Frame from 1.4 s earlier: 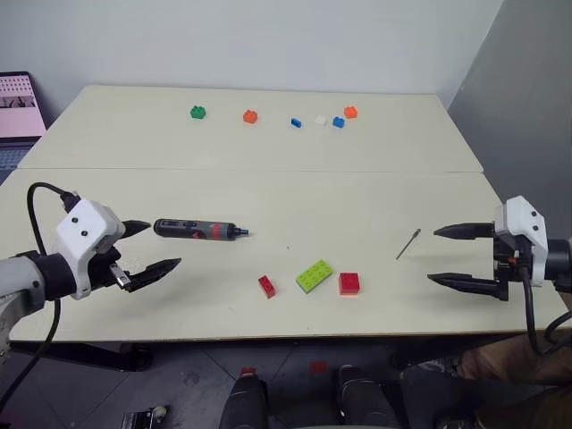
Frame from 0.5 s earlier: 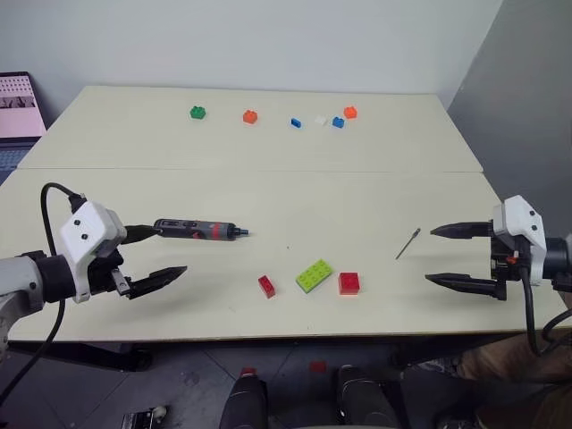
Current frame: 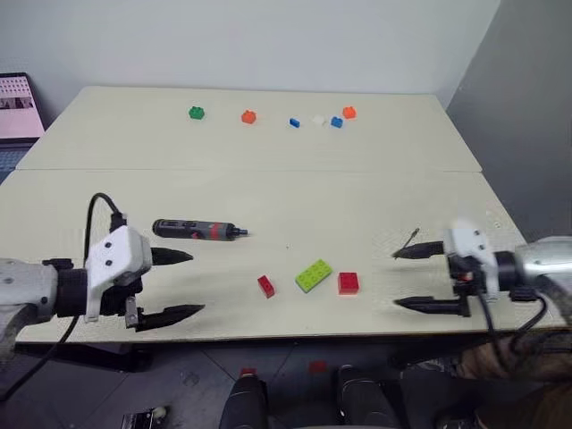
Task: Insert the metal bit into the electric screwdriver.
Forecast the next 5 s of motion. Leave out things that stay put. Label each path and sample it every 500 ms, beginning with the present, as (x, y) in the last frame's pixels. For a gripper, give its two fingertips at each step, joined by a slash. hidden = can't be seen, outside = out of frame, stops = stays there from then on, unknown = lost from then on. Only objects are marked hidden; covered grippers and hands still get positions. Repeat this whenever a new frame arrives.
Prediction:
red and orange square block: (349, 283) (348, 283) (348, 283) (419, 256) (462, 252) (462, 251) hidden hidden hidden hidden hidden
lime green and blue block: (314, 276) (314, 275) (314, 275) (317, 274) (315, 273) (311, 273) (310, 273) (315, 272) (341, 263) (367, 254) (412, 251)
left gripper: (194, 257)/(206, 306) (213, 259)/(222, 309) (232, 260)/(238, 312) (266, 243)/(275, 295) (291, 233)/(298, 284) (278, 235)/(287, 285) (249, 248)/(258, 296) (236, 255)/(244, 304) (255, 246)/(264, 296) (273, 238)/(284, 288) (285, 231)/(295, 280)
right gripper: (391, 256)/(393, 301) (372, 263)/(373, 297) (353, 270)/(353, 294) (421, 247)/(413, 263) (468, 245)/(457, 255) (473, 235)/(448, 257) (384, 241)/(376, 275) (321, 250)/(330, 289) (347, 247)/(350, 278) (372, 243)/(369, 267) (419, 244)/(408, 260)

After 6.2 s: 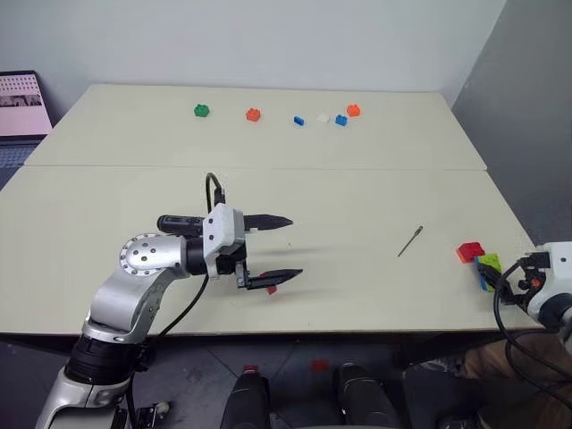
gray electric screwdriver: (204, 225) (191, 231) (194, 228) (194, 228) (195, 227) (197, 228) stops
small red brick: (268, 284) (261, 285) (263, 286) (261, 284) (270, 271) (334, 226) (398, 223) (461, 221) (459, 226) (456, 229) (455, 230)
left gripper: (293, 223)/(303, 270) (243, 245)/(250, 292) (218, 270)/(220, 318) (219, 267)/(222, 316) (227, 264)/(229, 312) (256, 240)/(264, 289) (274, 231)/(282, 279) (291, 222)/(300, 270) (272, 216)/(284, 261) (248, 209)/(262, 251) (219, 204)/(229, 244)
right gripper: (490, 263)/(478, 268) (384, 233)/(366, 268) (289, 269)/(281, 307) (266, 273)/(260, 299) (278, 268)/(274, 278) (341, 228)/(336, 237) (404, 225)/(397, 233) (466, 222)/(458, 230) (455, 219)/(438, 235) (442, 214)/(418, 241) (405, 221)/(389, 265)

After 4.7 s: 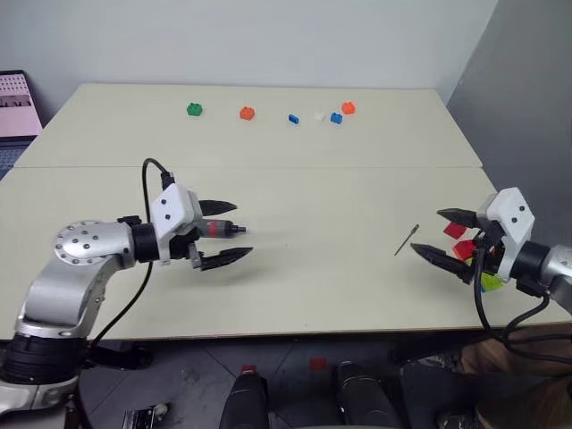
gray electric screwdriver: (197, 228) (203, 225) (206, 224) (207, 224) (208, 223) (236, 212) (271, 197) (296, 193) (291, 196) (284, 200) (283, 203)
lime green and blue block: (484, 273) (492, 278) hidden hidden hidden hidden (494, 280) (491, 278) (489, 277) stops
left gripper: (238, 206)/(253, 248) (217, 199)/(221, 239) (220, 202)/(223, 237) (224, 210)/(229, 238) (229, 217)/(236, 239) (259, 197)/(266, 215) (295, 171)/(302, 189) (310, 162)/(322, 175) (292, 164)/(308, 176) (280, 169)/(297, 181) (279, 172)/(297, 183)
right gripper: (436, 212)/(410, 244) (392, 228)/(381, 275) (383, 235)/(374, 284) (379, 238)/(369, 289) (374, 242)/(365, 294) (382, 236)/(373, 288) (391, 228)/(382, 280) (396, 200)/(382, 252) (393, 186)/(376, 236) (393, 192)/(384, 239) (397, 202)/(401, 245)

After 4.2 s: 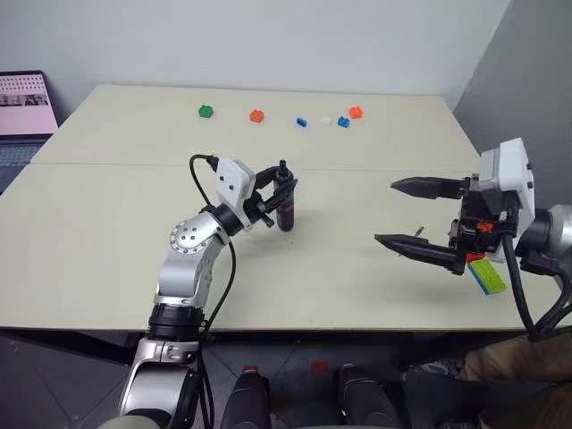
gray electric screwdriver: (284, 198) (284, 202) (283, 205) (282, 207) (282, 208) (282, 208) (284, 204) (290, 201) (300, 212) (316, 230) (317, 231)
thin metal bit: (411, 242) (410, 242) (408, 241) (408, 240) (406, 239) (401, 235) (386, 210) (359, 167) (345, 147) (346, 154) (334, 159)
left gripper: (280, 167)/(298, 180) (279, 170)/(297, 182) (279, 173)/(297, 184) (279, 175)/(297, 185) (279, 176)/(297, 186) (278, 176)/(296, 186) (280, 172)/(298, 181) (285, 170)/(305, 179) (298, 181)/(317, 191) (320, 198)/(335, 214) (322, 199)/(336, 217)
right gripper: (390, 186)/(374, 236) (394, 196)/(391, 242) (399, 207)/(407, 248) (400, 217)/(424, 248) (397, 226)/(415, 242) (402, 228)/(408, 233) (388, 208)/(391, 212) (358, 172)/(358, 176) (341, 157)/(341, 161) (341, 164)/(341, 167) (330, 169)/(330, 173)

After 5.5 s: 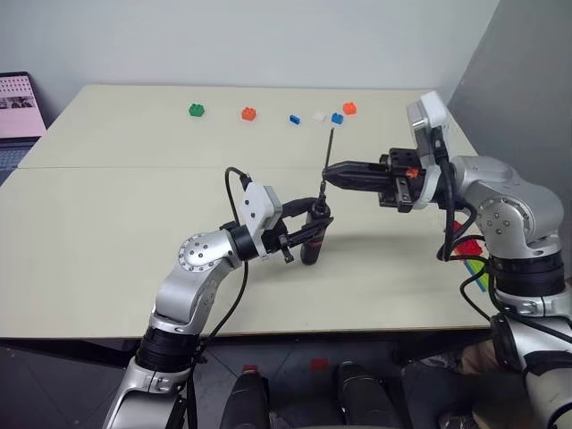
gray electric screwdriver: (316, 231) (316, 231) (315, 231) (314, 231) (313, 231) (312, 231) (312, 231) (312, 231) (312, 231) (311, 231) (304, 226)
thin metal bit: (327, 163) (326, 165) (328, 168) (324, 189) (325, 174) (322, 158) (323, 160) (323, 163) (322, 163) (323, 167) (324, 175)
left gripper: (318, 200)/(333, 218) (318, 200)/(333, 218) (317, 200)/(333, 219) (317, 200)/(333, 219) (316, 199)/(331, 218) (316, 199)/(331, 218) (316, 199)/(331, 218) (316, 198)/(330, 217) (315, 198)/(329, 217) (314, 198)/(329, 217) (309, 197)/(322, 216)
right gripper: (323, 172)/(323, 175) (323, 173)/(323, 177) (324, 176)/(324, 180) (320, 196)/(321, 199) (323, 181)/(323, 185) (319, 167)/(319, 171) (319, 170)/(319, 173) (320, 172)/(320, 175) (319, 174)/(319, 177) (319, 177)/(319, 181) (332, 181)/(330, 192)

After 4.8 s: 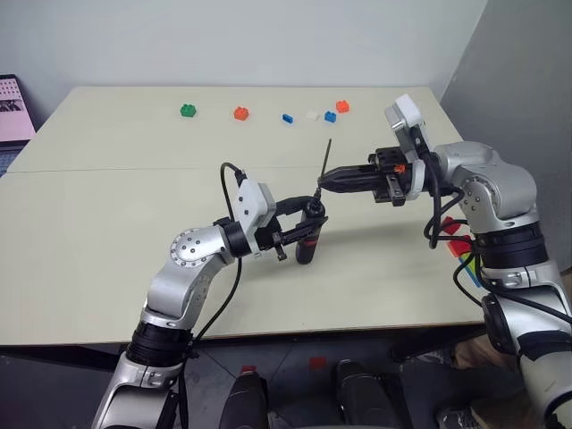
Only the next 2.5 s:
gray electric screwdriver: (311, 231) (292, 218) (274, 204) (271, 201) (267, 204) (267, 204)
thin metal bit: (324, 170) (325, 183) (326, 197) (331, 206) (327, 210) (327, 210)
red and orange square block: (461, 247) (467, 249) (473, 252) (475, 253) (471, 250) (470, 249)
lime green and blue block: (478, 269) (484, 272) (489, 275) (491, 276) (486, 273) (485, 273)
small red brick: (450, 226) (456, 228) (461, 231) (462, 232) (457, 230) (456, 229)
left gripper: (314, 198)/(328, 217) (302, 196)/(313, 215) (291, 193)/(297, 213) (273, 191)/(282, 213) (228, 184)/(244, 214) (196, 188)/(215, 223)
right gripper: (318, 181)/(318, 184) (352, 181)/(348, 204) (385, 181)/(377, 224) (399, 186)/(389, 235) stops

